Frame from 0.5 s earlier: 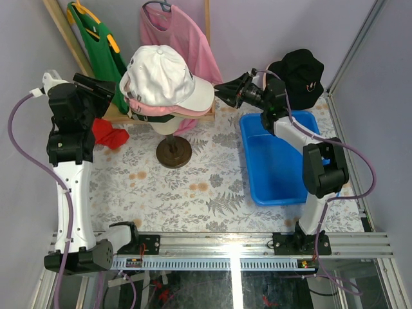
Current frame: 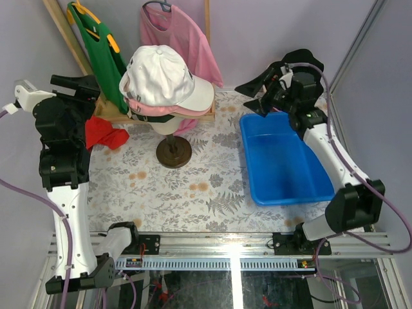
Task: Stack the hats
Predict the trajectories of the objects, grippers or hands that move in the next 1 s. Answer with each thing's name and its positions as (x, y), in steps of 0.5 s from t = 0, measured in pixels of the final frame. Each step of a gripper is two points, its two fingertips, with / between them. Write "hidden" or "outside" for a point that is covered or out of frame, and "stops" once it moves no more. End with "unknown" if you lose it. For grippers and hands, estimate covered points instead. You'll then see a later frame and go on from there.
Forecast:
robot's left gripper: (81, 96)/(89, 75) (103, 96)/(113, 74) (133, 91)/(147, 72)
robot's right gripper: (236, 88)/(244, 103) (277, 123)/(297, 134) (305, 143)/(328, 157)

